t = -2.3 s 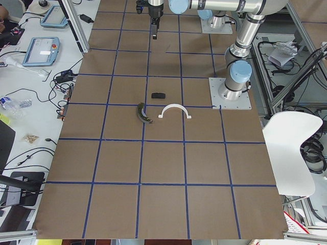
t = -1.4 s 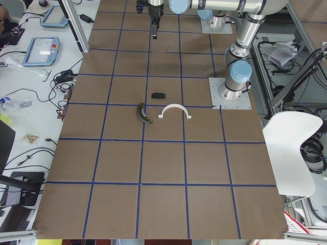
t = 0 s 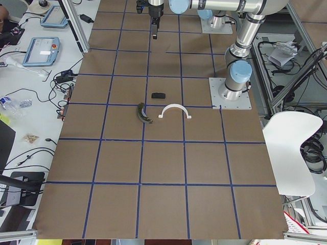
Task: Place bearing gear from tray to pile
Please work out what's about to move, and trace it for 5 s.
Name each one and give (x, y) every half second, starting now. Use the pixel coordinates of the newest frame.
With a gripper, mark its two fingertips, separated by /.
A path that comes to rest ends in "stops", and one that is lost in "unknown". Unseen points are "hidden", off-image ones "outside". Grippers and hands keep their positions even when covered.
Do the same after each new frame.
robot's left gripper: (155, 39)/(157, 29) (155, 39)/(157, 29) (155, 39)/(157, 29) (155, 39)/(157, 29) (155, 39)/(157, 29) (155, 39)/(157, 29) (155, 39)/(157, 29) (155, 39)/(157, 29) (155, 40)/(157, 30) (155, 42)/(157, 32) (155, 52)/(156, 43)
robot's right gripper: outside outside outside (151, 2)/(151, 0) (150, 14)/(150, 13) (154, 29)/(154, 27) (158, 45)/(159, 43) (160, 55)/(160, 53) (158, 56)/(160, 48) (153, 41)/(154, 34) (150, 21)/(150, 14)

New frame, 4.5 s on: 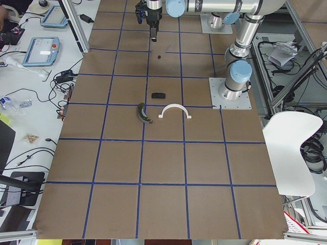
small black bearing gear: (159, 57) (159, 57) (159, 57) (159, 57) (159, 57) (159, 57) (156, 57) (152, 57) (148, 68) (149, 88) (152, 98)
robot's left gripper: (155, 42)/(157, 32) (155, 53)/(156, 43) (156, 57)/(157, 48) (157, 58)/(159, 50) (158, 61)/(159, 53) (158, 61)/(159, 55) (158, 59)/(158, 57) (152, 58)/(153, 56) (148, 71)/(149, 68) (150, 90)/(151, 87) (153, 101)/(154, 98)
robot's right gripper: (153, 40)/(154, 33) (150, 20)/(150, 13) (150, 3)/outside outside outside outside outside outside outside outside outside

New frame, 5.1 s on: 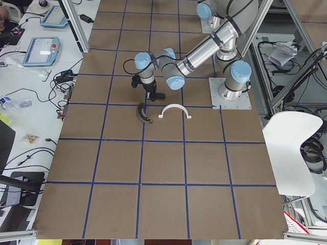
small black bearing gear: hidden hidden hidden hidden hidden hidden hidden hidden (150, 29) (154, 41) (157, 53)
robot's left gripper: (154, 101)/(155, 98) (154, 103)/(156, 95) (152, 95)/(154, 84) (150, 65)/(150, 55) (150, 42)/(151, 33) (152, 37)/(153, 27) (156, 38)/(157, 28) stops
robot's right gripper: outside outside outside outside outside outside (146, 5)/(146, 4) (147, 18)/(147, 16) (153, 33)/(153, 32) (159, 55)/(159, 53) (161, 60)/(160, 58)

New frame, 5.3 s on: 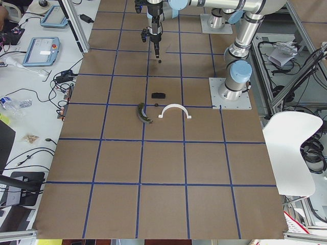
small black bearing gear: (160, 61) (160, 61) (160, 61) (160, 61) (160, 61) (160, 61) (160, 61) (159, 61) (157, 64) (154, 66) (156, 81)
robot's left gripper: (156, 38)/(157, 28) (156, 43)/(157, 33) (156, 52)/(157, 43) (158, 59)/(159, 50) (159, 62)/(160, 54) (160, 65)/(161, 57) (159, 65)/(160, 59) (159, 63)/(159, 61) (155, 60)/(156, 58) (155, 68)/(156, 65) (155, 83)/(156, 81)
robot's right gripper: (158, 58)/(158, 52) (150, 30)/(149, 24) (153, 5)/outside outside outside outside outside stops

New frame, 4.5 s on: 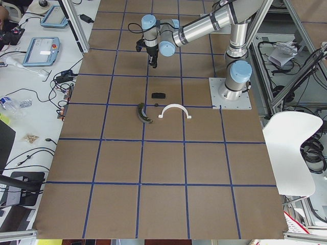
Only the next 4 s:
small black bearing gear: (154, 66) (156, 81) (157, 95) (158, 99) (158, 103) stops
robot's left gripper: (155, 68)/(156, 66) (155, 84)/(156, 81) (159, 94)/(159, 91) (159, 97)/(159, 94) (158, 100)/(158, 91) (155, 94)/(156, 83) (148, 69)/(150, 59) (147, 45)/(150, 35) (152, 39)/(154, 29)

